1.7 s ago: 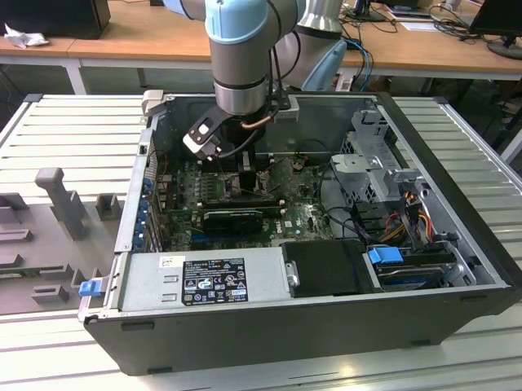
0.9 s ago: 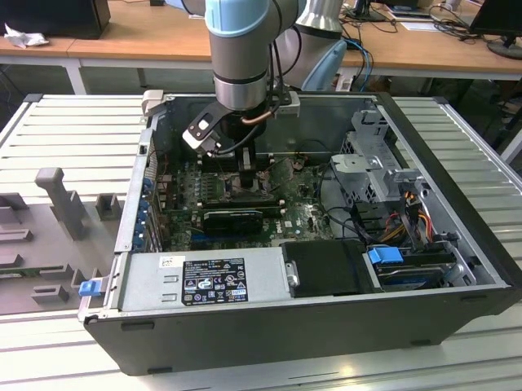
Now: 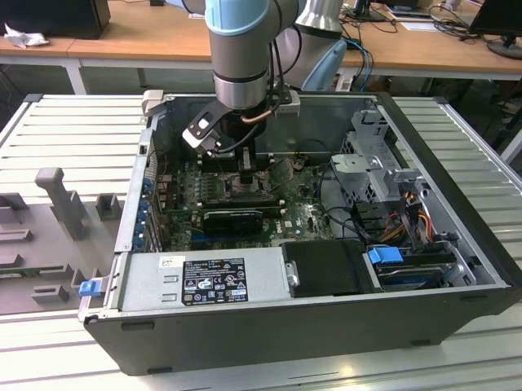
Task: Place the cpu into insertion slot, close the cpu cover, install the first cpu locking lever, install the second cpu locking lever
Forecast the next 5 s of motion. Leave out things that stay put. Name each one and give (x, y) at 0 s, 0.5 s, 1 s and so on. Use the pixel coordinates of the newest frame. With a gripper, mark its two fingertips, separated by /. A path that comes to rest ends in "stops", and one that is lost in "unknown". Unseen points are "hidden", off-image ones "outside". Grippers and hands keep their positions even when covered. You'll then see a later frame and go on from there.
gripper: (247, 183)/(247, 183) (247, 182)/(247, 182) (249, 181)/(249, 181) (250, 175)/(250, 174) (253, 174)/(253, 174) (255, 174)/(255, 174) (256, 174)/(256, 174) (257, 174)/(257, 173) (257, 168)/(257, 168) (258, 166)/(258, 166) (261, 164)/(261, 164)

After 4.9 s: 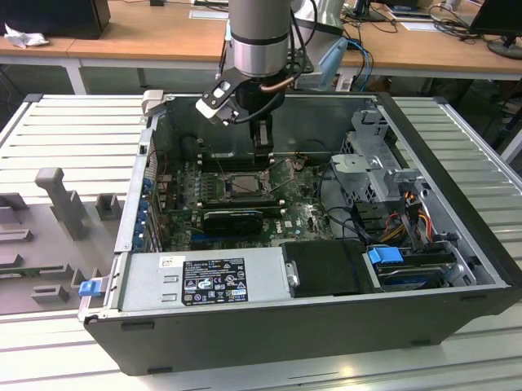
metal CPU socket cover: (280, 174) (280, 174) (280, 174) (280, 174) (280, 174) (280, 174) (280, 174) (280, 174) (279, 173) (276, 172) (270, 170)
gripper: (261, 165)/(260, 164) (265, 164)/(265, 164) (279, 164)/(279, 164) (287, 164)/(287, 164) (293, 165)/(293, 164) (299, 165)/(299, 165) (304, 167)/(304, 167) (303, 171)/(303, 171) (300, 171)/(300, 171) (296, 171)/(296, 171) (289, 169)/(289, 169)

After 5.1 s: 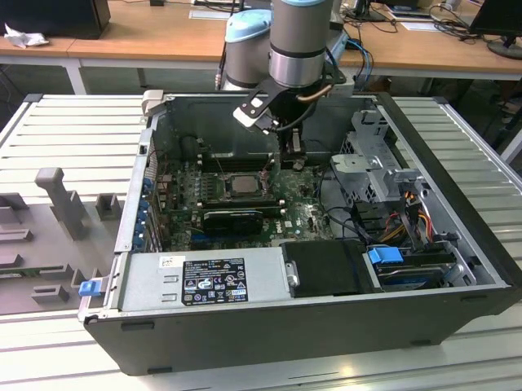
metal CPU socket cover: (269, 169) (259, 171) (251, 176) (248, 180) stops
gripper: (286, 169)/(286, 169) (270, 169)/(270, 169) (262, 172)/(262, 171) (260, 176)/(260, 176) (253, 177)/(252, 177) (247, 177)/(247, 177) (245, 177)/(245, 177) (245, 175)/(245, 175) (245, 172)/(245, 171) (246, 163)/(246, 163) (246, 156)/(246, 156)

